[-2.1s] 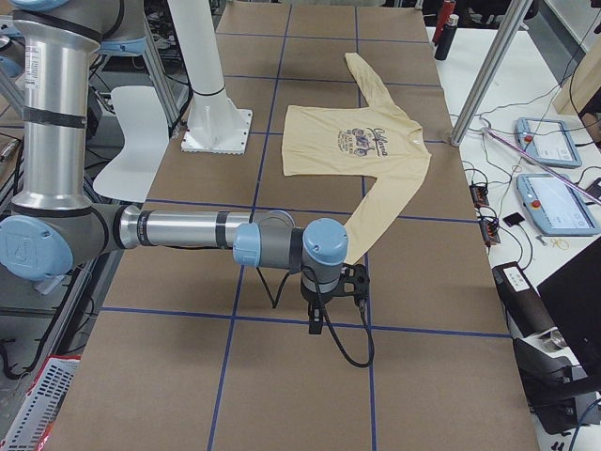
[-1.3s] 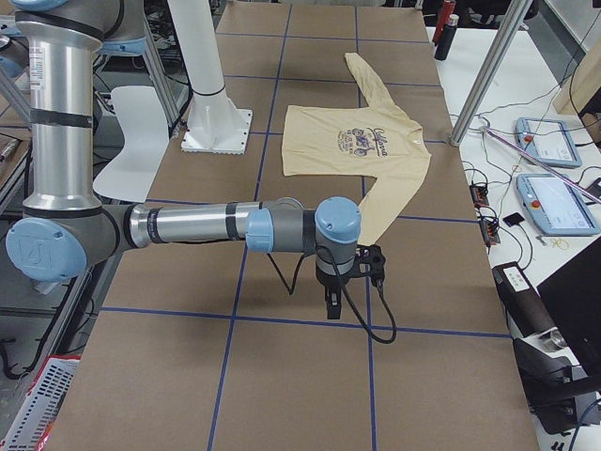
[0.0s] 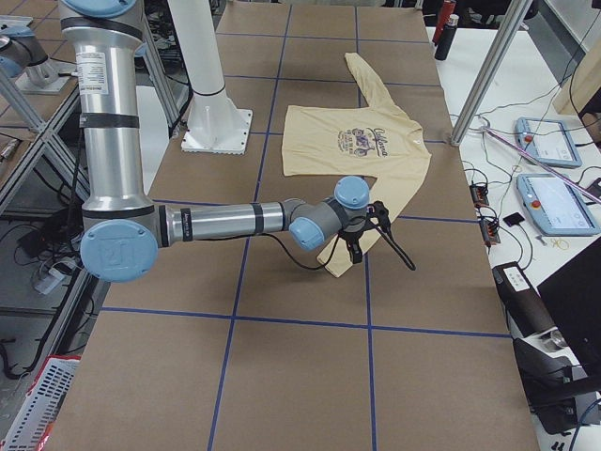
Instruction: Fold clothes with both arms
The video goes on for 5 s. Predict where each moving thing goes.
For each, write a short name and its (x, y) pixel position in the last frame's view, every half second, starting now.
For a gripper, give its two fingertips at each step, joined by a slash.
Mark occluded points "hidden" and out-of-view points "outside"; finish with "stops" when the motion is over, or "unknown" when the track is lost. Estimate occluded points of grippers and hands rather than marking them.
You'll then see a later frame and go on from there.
robot's right gripper: (345, 233)/(353, 258) (341, 238)/(347, 261) (336, 250)/(341, 273) (335, 252)/(339, 276) (332, 256)/(336, 279) (331, 258)/(335, 280) (332, 263)/(334, 273) (335, 257)/(335, 258) (345, 226)/(345, 227) (373, 169)/(373, 170) (393, 120)/(393, 121)

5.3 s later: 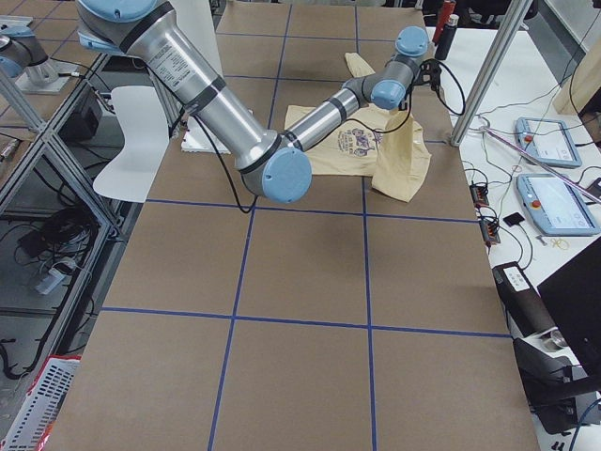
robot's left gripper: outside/(353, 1) outside/(352, 1) outside/(352, 2) outside/(353, 2) outside/(353, 2) outside/(357, 1) (362, 6)/(361, 14) (358, 31)/(359, 39) (351, 49)/(351, 58) (350, 53)/(351, 60) (351, 56)/(351, 59)
robot's right gripper: (401, 94)/(401, 94) (392, 85)/(392, 86) (380, 93)/(380, 93) (384, 98)/(384, 99) (389, 83)/(390, 90) (390, 67)/(392, 85) (393, 72)/(393, 92) (383, 107)/(384, 128) (375, 121)/(377, 142) stops

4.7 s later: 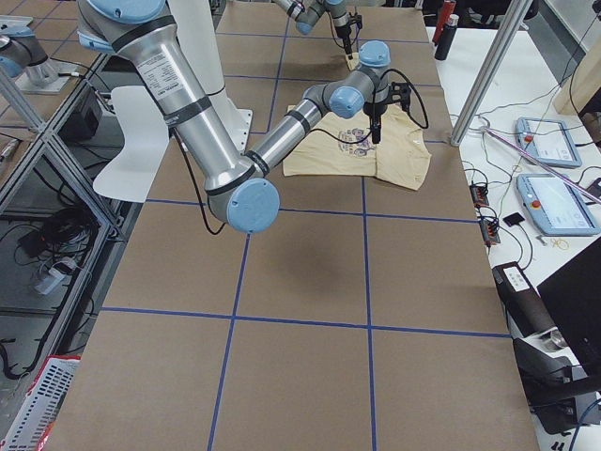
robot's left gripper: (351, 55)/(351, 60) (351, 57)/(351, 58) (355, 52)/(354, 52) (377, 39)/(378, 39) (391, 34)/(391, 34) (401, 56)/(401, 56) (411, 72)/(412, 72) (404, 88)/(404, 88) (400, 109)/(400, 109) (381, 137)/(382, 137) (376, 146)/(377, 146)
robot's right gripper: (374, 122)/(376, 143) (374, 122)/(376, 143) (378, 129)/(378, 151) (373, 157)/(373, 179) (367, 173)/(365, 195) stops

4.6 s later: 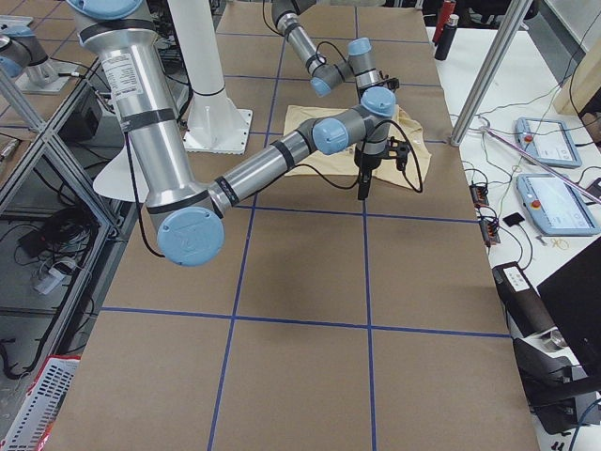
robot's left gripper: (379, 140)/(380, 140) (376, 146)/(377, 146) (378, 147)/(379, 148) (379, 145)/(381, 148) (377, 146)/(380, 148) (381, 128)/(384, 129) (371, 93)/(374, 94) (344, 62)/(344, 65) (327, 70)/(326, 73) (320, 77)/(320, 79) (319, 76)/(319, 78)
robot's right gripper: (363, 176)/(361, 198) (364, 176)/(362, 198) (364, 176)/(362, 198) (364, 176)/(362, 198) (364, 176)/(362, 198) (366, 164)/(364, 186) (356, 135)/(352, 157) (330, 123)/(324, 146) (310, 135)/(304, 156) (302, 146)/(297, 166) (300, 156)/(295, 174)

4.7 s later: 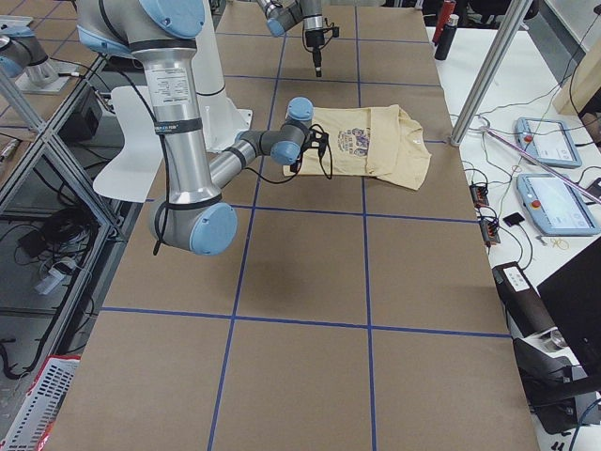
robot's left gripper: (319, 76)/(319, 78) (320, 77)/(319, 78) (320, 77)/(319, 78) (320, 77)/(319, 79) (320, 77)/(319, 79) (320, 77)/(319, 79) (320, 77)/(319, 78) (320, 77)/(319, 79) (307, 86)/(308, 89) (293, 97)/(295, 105) (293, 105)/(295, 114)
robot's right gripper: (300, 150)/(295, 170) (299, 157)/(294, 175) (296, 159)/(291, 175) (294, 163)/(291, 173) (293, 167)/(291, 172) (293, 167)/(291, 174) (293, 169)/(291, 174) (291, 168)/(291, 168) (291, 162)/(291, 162) stops

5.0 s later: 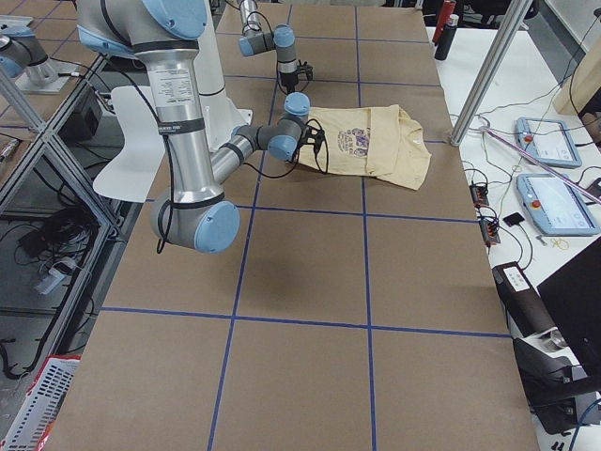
pale yellow long-sleeved shirt: (361, 144) (361, 144) (361, 144) (362, 144) (361, 144) (359, 144) (356, 144) (348, 145) (340, 147) (342, 148) (350, 149)
robot's left gripper: (294, 105)/(295, 114) (295, 105)/(296, 113) (294, 104)/(295, 113) (294, 105)/(295, 113) (294, 108)/(294, 110) (294, 104)/(294, 104) (289, 102)/(289, 103) (270, 100)/(270, 100) (267, 94)/(267, 94) (300, 76)/(300, 76) (329, 72)/(329, 72)
robot's right gripper: (293, 159)/(293, 159) (295, 159)/(295, 159) (295, 159)/(295, 159) (296, 158)/(296, 159) (296, 158)/(296, 158) (294, 158)/(294, 158) (286, 161)/(286, 162) (261, 155)/(261, 155) (269, 147)/(268, 147) (305, 150)/(305, 151) (332, 148)/(332, 149)

